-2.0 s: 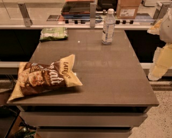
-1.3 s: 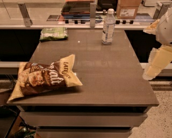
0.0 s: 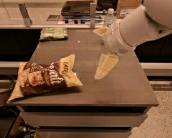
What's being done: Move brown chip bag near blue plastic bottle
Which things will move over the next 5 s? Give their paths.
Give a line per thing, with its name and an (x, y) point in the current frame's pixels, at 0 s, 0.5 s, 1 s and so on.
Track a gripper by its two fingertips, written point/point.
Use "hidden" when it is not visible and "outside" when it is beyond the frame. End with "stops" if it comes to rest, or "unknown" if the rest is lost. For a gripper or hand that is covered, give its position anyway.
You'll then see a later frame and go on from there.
brown chip bag: (45, 77) (45, 77) (45, 77) (45, 77) (45, 77) (45, 77) (45, 77) (42, 79) (38, 81) (38, 80) (40, 79)
robot gripper: (98, 78)/(94, 31) (85, 78)/(85, 35) (79, 82)/(78, 41) (76, 88)/(72, 47) (74, 91)/(69, 50) (71, 92)/(67, 53) (68, 95)/(66, 56) (65, 95)/(63, 61) (63, 93)/(61, 70) (63, 92)/(61, 71) (65, 88)/(62, 69)

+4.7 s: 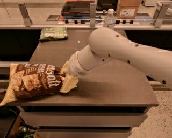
brown chip bag: (38, 80) (42, 78) (49, 72) (58, 66) (67, 60) (77, 55) (84, 49) (91, 44) (98, 42) (103, 45) (106, 46)
robot gripper: (63, 91)/(61, 71) (66, 86)/(63, 68) (71, 77)/(68, 62) (78, 69)/(76, 54) (86, 63)/(84, 50) (94, 57)/(92, 45) (100, 51)/(99, 40) (106, 46)/(105, 36) (112, 44)/(112, 34) (116, 47)/(117, 37) (120, 49)/(120, 39)

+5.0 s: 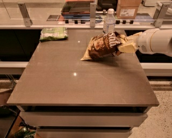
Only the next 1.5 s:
brown chip bag: (106, 46) (107, 45) (108, 44) (111, 49)
robot gripper: (120, 49)/(120, 39) (120, 47)/(121, 38) (120, 46)/(121, 37) (116, 52)/(132, 31)

